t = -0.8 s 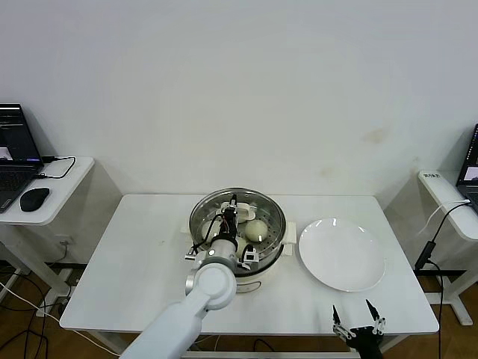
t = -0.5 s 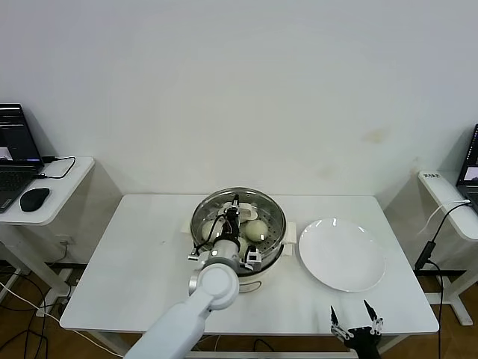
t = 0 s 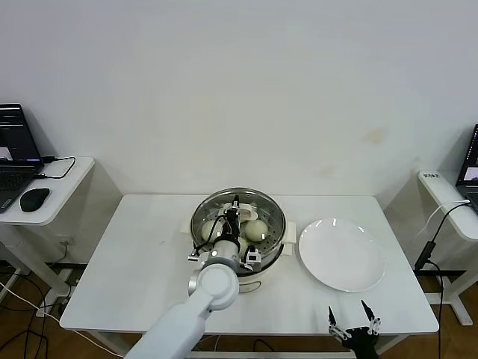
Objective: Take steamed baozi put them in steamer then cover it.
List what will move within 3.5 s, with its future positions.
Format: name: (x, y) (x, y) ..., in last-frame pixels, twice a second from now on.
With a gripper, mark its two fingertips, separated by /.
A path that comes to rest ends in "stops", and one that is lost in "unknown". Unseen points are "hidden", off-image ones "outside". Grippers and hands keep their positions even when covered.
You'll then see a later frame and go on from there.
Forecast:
robot's left gripper: (239, 196)/(239, 198) (239, 196)/(239, 198) (241, 198)/(242, 200) (241, 199)/(241, 201) (238, 192)/(239, 204) (220, 199)/(229, 222) (171, 225)/(204, 239) (127, 263)/(163, 263)
robot's right gripper: (365, 303)/(334, 307) (364, 304)/(333, 308) (362, 304)/(331, 308) (362, 304)/(331, 308) (361, 304)/(330, 309) (361, 304)/(330, 309) (357, 299)/(326, 304) (350, 297)/(319, 303)

